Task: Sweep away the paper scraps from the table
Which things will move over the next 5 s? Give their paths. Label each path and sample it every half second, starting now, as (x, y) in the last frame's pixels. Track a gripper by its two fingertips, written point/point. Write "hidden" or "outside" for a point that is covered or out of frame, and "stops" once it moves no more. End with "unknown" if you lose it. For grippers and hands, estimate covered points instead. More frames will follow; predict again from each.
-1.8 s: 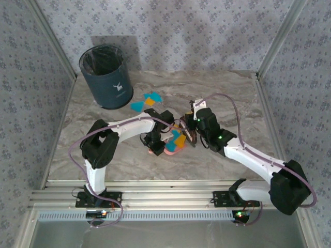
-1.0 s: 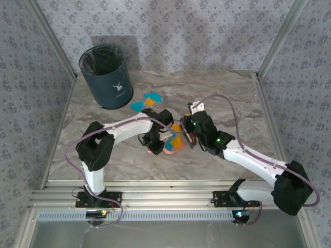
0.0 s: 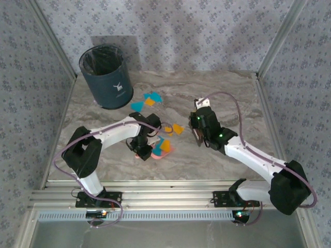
pink dustpan: (158, 148) (160, 145) (162, 142) (163, 140) (163, 140) (164, 139) (164, 139) (164, 139) (165, 138) (165, 131) (162, 113)
brown hand brush: (197, 128) (191, 127) (185, 125) (181, 125) (183, 129) (184, 124) (181, 120) (176, 122) (180, 123) (194, 121) (205, 124)
orange paper scrap: (165, 146) (168, 143) (170, 140) (171, 138) (171, 138) (171, 138) (172, 138) (172, 139) (171, 138) (172, 130) (169, 112)
orange paper scrap: (178, 129) (175, 129) (173, 129) (171, 129) (171, 130) (171, 131) (171, 132) (171, 134) (170, 135) (170, 127) (166, 107)
orange paper scrap: (169, 131) (168, 129) (167, 128) (166, 127) (167, 128) (168, 128) (168, 129) (167, 130) (167, 128) (166, 120) (161, 100)
blue paper scrap: (157, 150) (159, 148) (162, 146) (163, 144) (163, 143) (164, 143) (164, 143) (164, 143) (163, 142) (163, 136) (161, 119)
blue paper scrap: (159, 141) (161, 138) (163, 136) (164, 134) (164, 134) (165, 134) (165, 134) (165, 135) (164, 134) (163, 125) (159, 105)
robot's left gripper: (141, 156)/(144, 159) (142, 153)/(146, 156) (146, 150)/(149, 153) (147, 149)/(150, 152) (147, 149)/(150, 151) (148, 149)/(151, 151) (149, 149)/(152, 152) (149, 149)/(152, 152) (149, 149)/(152, 151) (148, 143)/(151, 146) (148, 129)/(151, 132)
robot's right gripper: (194, 112)/(199, 111) (188, 109)/(192, 108) (182, 108)/(186, 107) (176, 111)/(180, 110) (176, 117)/(180, 115) (185, 107)/(189, 106) (177, 104)/(180, 103) (173, 108)/(176, 107) (175, 107)/(178, 106) (197, 106)/(201, 105) (207, 110)/(212, 110)

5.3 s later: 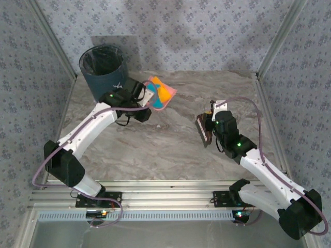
pink dustpan: (157, 96) (142, 71) (128, 57) (118, 51) (114, 50) (113, 49) (113, 48) (112, 47) (110, 47) (110, 43) (113, 44)
orange paper scrap: (164, 95) (148, 68) (133, 55) (121, 52) (115, 51) (113, 51) (111, 51) (109, 51) hidden hidden hidden
orange paper scrap: (161, 89) (145, 63) (132, 49) (121, 45) (115, 44) (113, 43) (111, 44) (110, 48) hidden hidden hidden
orange paper scrap: (156, 82) (138, 57) (124, 45) (112, 43) (107, 45) (108, 45) (108, 46) (107, 49) hidden hidden hidden
blue paper scrap: (157, 103) (142, 77) (128, 63) (116, 57) (110, 53) (110, 52) (111, 51) hidden hidden hidden hidden
blue paper scrap: (153, 88) (137, 64) (124, 50) (115, 47) (110, 47) (111, 47) (111, 47) hidden hidden hidden hidden
robot's left gripper: (144, 113)/(148, 115) (134, 91)/(138, 92) (125, 78)/(129, 77) (121, 74)/(124, 72) (118, 69)/(121, 66) (120, 65)/(121, 62) (123, 63)/(123, 59) (123, 62)/(122, 58) (121, 58)/(119, 54) (119, 58)/(117, 54) (122, 59)/(123, 56)

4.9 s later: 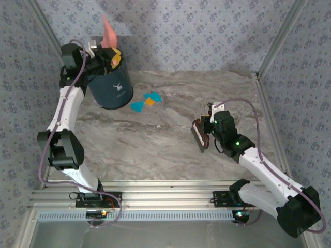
pink dustpan: (109, 39) (128, 63) (132, 85) (130, 87) (129, 88) (129, 88) (130, 88) (131, 89) (133, 90) (138, 95) (139, 96)
brown hand brush: (201, 132) (195, 130) (184, 123) (166, 107) (152, 96) (149, 94) (154, 96) (168, 106) (185, 118) (189, 121) (177, 126)
blue paper scrap: (137, 106) (137, 106) (137, 106) (137, 106) (137, 106) (137, 107) (140, 109) (152, 118) (169, 130) (174, 134) (177, 135)
blue paper scrap: (156, 97) (156, 97) (156, 97) hidden (156, 97) (156, 97) (160, 100) (174, 108) (193, 119) (198, 121) (199, 122)
blue paper scrap: (148, 97) (148, 97) (148, 97) hidden hidden hidden hidden hidden hidden hidden (191, 122)
small orange paper scrap: (149, 102) (149, 102) (149, 102) hidden hidden (151, 102) (154, 105) (169, 113) (189, 124) (196, 127) (197, 128)
robot's left gripper: (120, 57)/(120, 53) (132, 85)/(135, 83) (131, 106)/(134, 105) (128, 109)/(131, 109) (126, 109)/(130, 108) (126, 109)/(130, 108) (126, 109)/(130, 109) (127, 109)/(131, 109) (129, 110)/(133, 110) (133, 114)/(137, 114) (133, 116)/(137, 116)
robot's right gripper: (203, 116)/(208, 116) (200, 114)/(204, 114) (191, 106)/(194, 107) (177, 91)/(180, 92) (165, 80)/(167, 83) (163, 80)/(165, 83) (167, 85)/(169, 87) (184, 94)/(186, 97) (202, 108)/(204, 111) (204, 108)/(207, 111) (185, 107)/(188, 108)

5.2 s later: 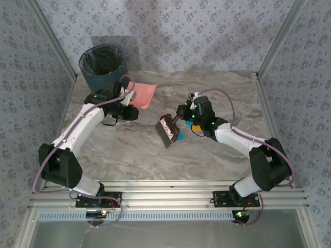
pink dustpan: (139, 97) (144, 102) (150, 108) (155, 122) (159, 134) (162, 139) (166, 142) stops
brown hand brush: (170, 128) (177, 127) (187, 125) (201, 120) (216, 119) (219, 118) (216, 117) (208, 120) (199, 123) (190, 126) (191, 125)
blue paper scrap: (177, 135) hidden hidden (187, 129) (187, 129) (187, 129) (187, 129) (184, 131) (180, 134) (177, 136) (175, 138)
blue paper scrap: (199, 122) (199, 122) (199, 121) (199, 120) (199, 120) (199, 120) (199, 120) (192, 121) (185, 122) (178, 123) (175, 126)
blue paper scrap: (191, 122) (191, 121) (192, 121) (191, 120) (191, 120) (191, 120) (191, 120) (185, 121) (180, 122) (174, 123) (172, 126)
small orange paper scrap: (197, 128) (197, 127) (197, 127) (197, 127) (197, 127) (197, 127) (197, 127) (192, 128) (186, 130) (181, 131) (178, 132)
robot's left gripper: (133, 116)/(137, 116) (134, 118)/(138, 119) (139, 125)/(143, 126) (142, 136)/(146, 137) (143, 145)/(147, 148) (147, 149)/(150, 151) (149, 150)/(152, 153) (151, 151)/(154, 154) (151, 151)/(154, 153) stops
robot's right gripper: (178, 108)/(181, 109) (181, 109)/(184, 110) (192, 107)/(196, 107) (207, 102)/(211, 102) (217, 106)/(221, 106) (219, 103)/(223, 103) (211, 102)/(215, 101) (199, 104)/(203, 103) (188, 110)/(192, 108) (181, 114)/(185, 112) (176, 116)/(180, 114)

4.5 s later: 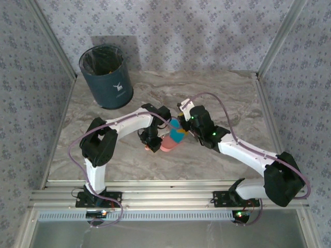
brown hand brush: (190, 126) (191, 125) (191, 124) (188, 122) (184, 118) (179, 121) (179, 123) (179, 124) (182, 125) stops
blue paper scrap: (177, 136) (175, 138) (172, 140) (171, 141) (171, 141) (171, 141) (169, 142) (168, 143) stops
blue paper scrap: (178, 123) (175, 126) (172, 128) (171, 129) (171, 129) (172, 128) (171, 128) (170, 129) stops
blue paper scrap: (174, 123) (172, 126) (169, 128) (169, 129) (169, 129) (169, 127) (169, 128) (168, 128) stops
small orange paper scrap: (181, 131) (178, 132) (175, 134) (174, 134) (174, 134) (174, 134) (173, 136) (171, 137) stops
robot's right gripper: (181, 114)/(184, 112) (176, 116)/(180, 114) (183, 114)/(187, 112) (187, 107)/(191, 106) (179, 107)/(183, 105) (175, 110)/(179, 108) (174, 111)/(178, 109) (174, 112)/(178, 111) (174, 112)/(178, 111) (181, 111)/(185, 110) (188, 107)/(192, 106)

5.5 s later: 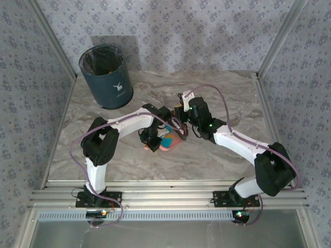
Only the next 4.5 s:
pink dustpan: (165, 139) (165, 139) (166, 138) (166, 133) (165, 122) (161, 110) (155, 91) (144, 71) (130, 60) (115, 49)
brown hand brush: (179, 122) (178, 126) (180, 125) (192, 123) (198, 125) (200, 129) (199, 131) (197, 132) stops
blue paper scrap: (166, 143) (166, 143) (166, 142) (167, 136) (166, 126) (161, 115) (154, 95) (144, 74) (130, 63) (116, 51)
blue paper scrap: (168, 130) hidden hidden (165, 127) (164, 115) (159, 104) (152, 86) (140, 65) (126, 57) (112, 48)
blue paper scrap: (166, 129) hidden hidden hidden (162, 114) (157, 103) (150, 85) (139, 65) (125, 56) (111, 48)
small orange paper scrap: (169, 137) (170, 137) (170, 136) (171, 131) (169, 120) (165, 108) (159, 88) (147, 66) (132, 55) (117, 44)
robot's left gripper: (149, 148)/(152, 150) (149, 148)/(152, 151) (149, 148)/(152, 150) (150, 142)/(154, 145) (149, 135)/(153, 137) (147, 125)/(151, 128) (142, 110)/(146, 112) (135, 91)/(139, 91) (126, 79)/(130, 79) (119, 71)/(122, 69)
robot's right gripper: (177, 107)/(180, 106) (174, 110)/(178, 109) (176, 109)/(180, 108) (194, 107)/(198, 107) (200, 111)/(204, 110) (201, 114)/(205, 114) (200, 116)/(204, 115) stops

